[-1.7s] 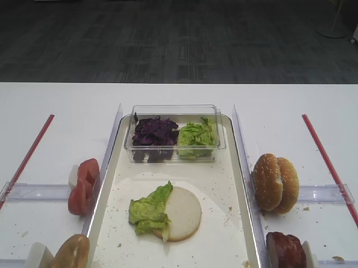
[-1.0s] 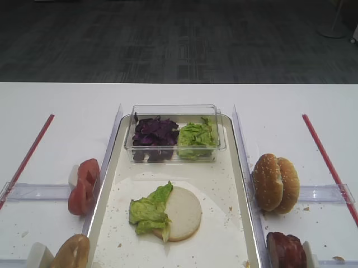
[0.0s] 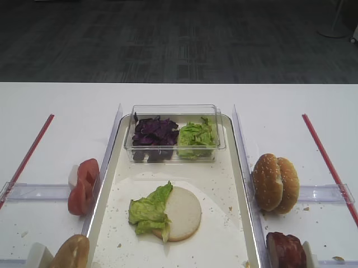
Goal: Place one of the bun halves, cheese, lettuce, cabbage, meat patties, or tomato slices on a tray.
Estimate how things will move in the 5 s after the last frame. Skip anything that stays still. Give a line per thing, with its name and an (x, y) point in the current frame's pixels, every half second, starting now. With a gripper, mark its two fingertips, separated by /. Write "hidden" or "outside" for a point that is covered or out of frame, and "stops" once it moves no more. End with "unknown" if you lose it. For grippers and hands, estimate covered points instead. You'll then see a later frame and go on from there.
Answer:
robot's left gripper: outside (5, 143)/(32, 142) (17, 162)/(42, 162) (34, 159)/(59, 159) (66, 166)/(90, 168) (79, 172)/(104, 175) (82, 176)/(107, 177) (85, 174)/(109, 175) (86, 172)/(105, 173) (83, 170)/(102, 171) (83, 186)/(99, 186)

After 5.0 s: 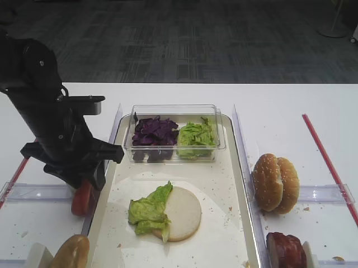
red tomato slice: (89, 183) (89, 183) (89, 183) (89, 183) (89, 183) (89, 183) (90, 182) (90, 182) (90, 182) (86, 165) (84, 151)
robot's left gripper: (83, 186)/(99, 187) (89, 167)/(104, 167) (87, 169)/(102, 170) (89, 164)/(104, 165) (87, 168)/(102, 169) (89, 167)/(104, 167) (91, 173)/(104, 173) (88, 173)/(96, 173) (91, 173)/(93, 173) (88, 156)/(91, 157) (83, 138)/(85, 138)

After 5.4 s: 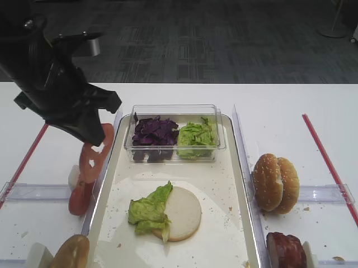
red tomato slice: (96, 153) (140, 158) (156, 163) (170, 171) (176, 185) (183, 199) (183, 203) (177, 198) (176, 198) (177, 203) (179, 201)
robot's left gripper: (98, 142)/(100, 142) (140, 144)/(142, 143) (162, 147)/(164, 147) (171, 161)/(173, 160) (176, 172)/(177, 171) (188, 190)/(190, 189) (181, 187)/(183, 186) (177, 185)/(179, 184) (177, 185)/(179, 184) (178, 190)/(180, 189) (180, 189)/(181, 188)

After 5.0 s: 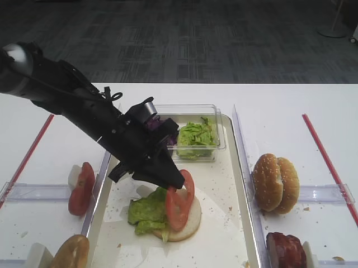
red tomato slice: (180, 200) (178, 202) (178, 203) (176, 205) (173, 207) (172, 207) (171, 207) stops
robot's left gripper: (180, 188)/(182, 187) (178, 191)/(180, 190) (180, 195)/(184, 192) (174, 200)/(185, 194) (171, 201)/(187, 193) (173, 194)/(189, 185) (162, 194)/(179, 188) (153, 184)/(169, 178) (155, 174)/(171, 168) (151, 157)/(171, 151) (108, 130)/(130, 133)

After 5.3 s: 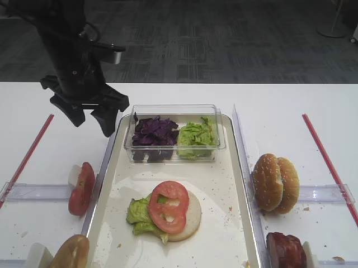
robot's left gripper: (85, 126)/(107, 132) (77, 123)/(99, 131) (24, 116)/(49, 119) (29, 117)/(53, 118) (25, 122)/(49, 123) outside/(27, 129) outside outside outside stops

